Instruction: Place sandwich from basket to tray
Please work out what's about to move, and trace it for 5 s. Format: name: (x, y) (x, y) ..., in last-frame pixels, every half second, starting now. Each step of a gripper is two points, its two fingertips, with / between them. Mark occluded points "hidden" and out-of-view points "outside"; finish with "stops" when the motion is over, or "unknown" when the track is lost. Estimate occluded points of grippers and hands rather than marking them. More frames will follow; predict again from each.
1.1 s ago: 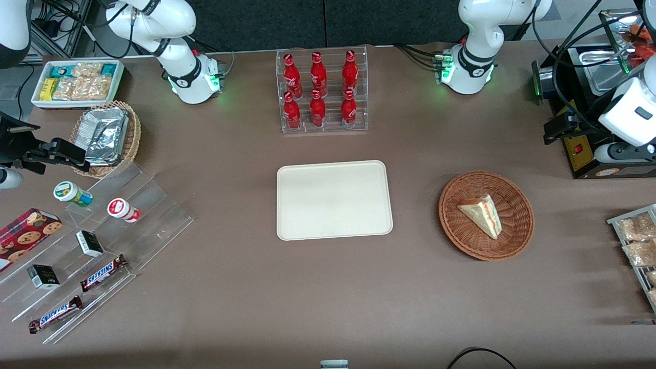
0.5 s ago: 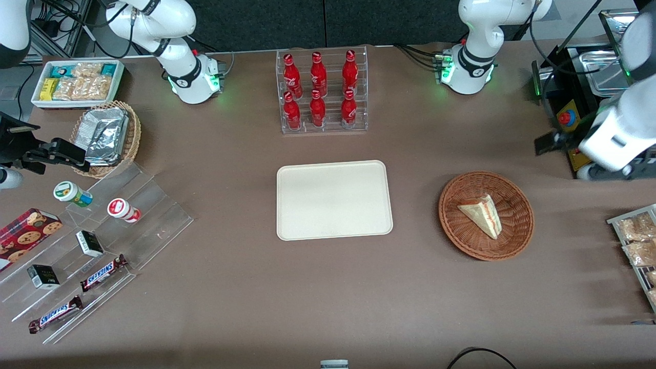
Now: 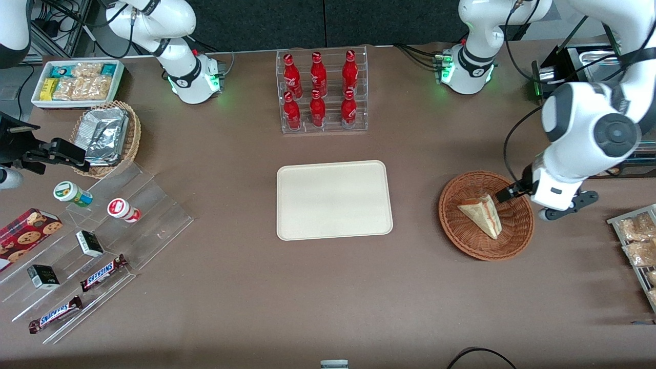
triangular sandwich: (483, 214) (483, 214) (483, 214) (484, 213) (492, 206) (476, 198) (414, 192) (368, 193) (349, 196) (332, 199) (332, 199)
gripper: (502, 199)/(531, 186) (477, 213)/(500, 197) (473, 212)/(496, 196) (477, 210)/(489, 201) (484, 205)/(490, 202) (481, 184)/(485, 182) (413, 170)/(418, 169) (356, 174)/(361, 174) (333, 183)/(338, 183) (331, 185)/(335, 185) (324, 188)/(343, 188)

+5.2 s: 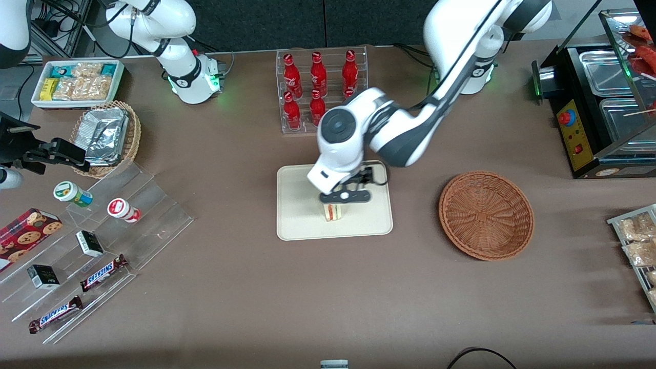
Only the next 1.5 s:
gripper: (332, 187)/(361, 185) (404, 173)/(441, 165) (491, 158)/(533, 151) (537, 143)/(583, 139)

